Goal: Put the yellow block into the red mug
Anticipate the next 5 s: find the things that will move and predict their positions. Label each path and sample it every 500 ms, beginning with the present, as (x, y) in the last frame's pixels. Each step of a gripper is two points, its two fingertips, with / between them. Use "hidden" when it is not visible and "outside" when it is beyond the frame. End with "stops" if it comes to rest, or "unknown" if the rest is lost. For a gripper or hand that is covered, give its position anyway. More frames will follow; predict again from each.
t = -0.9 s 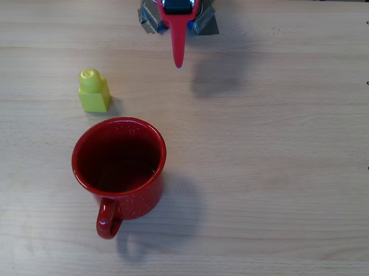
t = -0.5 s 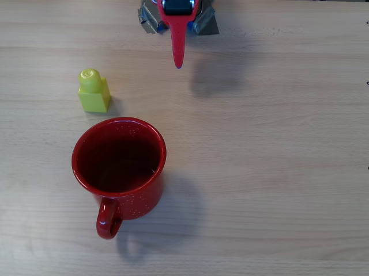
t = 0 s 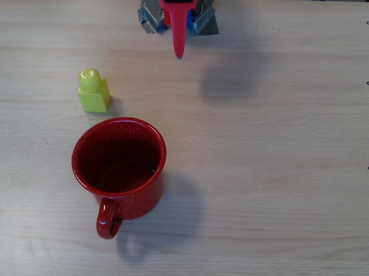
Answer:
yellow block: (94, 91) (94, 91) (94, 91) (94, 91) (94, 91) (94, 91) (94, 91) (94, 88) (92, 65) (104, 30) (116, 60)
red and blue robot gripper: (179, 57)/(180, 58) (161, 39)/(163, 40) (114, 28)/(118, 27) (67, 58)/(89, 39) (55, 82)/(79, 50) (69, 97)/(90, 63) (81, 109)/(100, 75) (92, 101)/(103, 78) (91, 78)/(104, 56) (103, 43)/(116, 20) (116, 76)/(131, 49)

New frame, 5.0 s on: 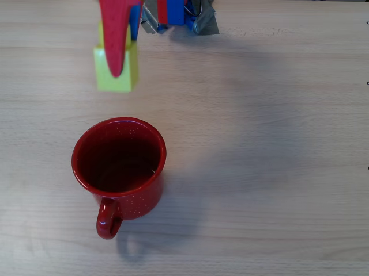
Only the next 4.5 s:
yellow block: (116, 60) (116, 117) (117, 140) (125, 167) (128, 172) stops
red and blue robot gripper: (116, 76)/(131, 49) (115, 135)/(130, 105) (114, 150)/(130, 118) (110, 160)/(128, 126) (121, 129)/(127, 120) (143, 80)/(146, 80) (168, 50)/(169, 51) (177, 57)/(177, 58) (178, 65)/(178, 66) (179, 67)/(179, 68)

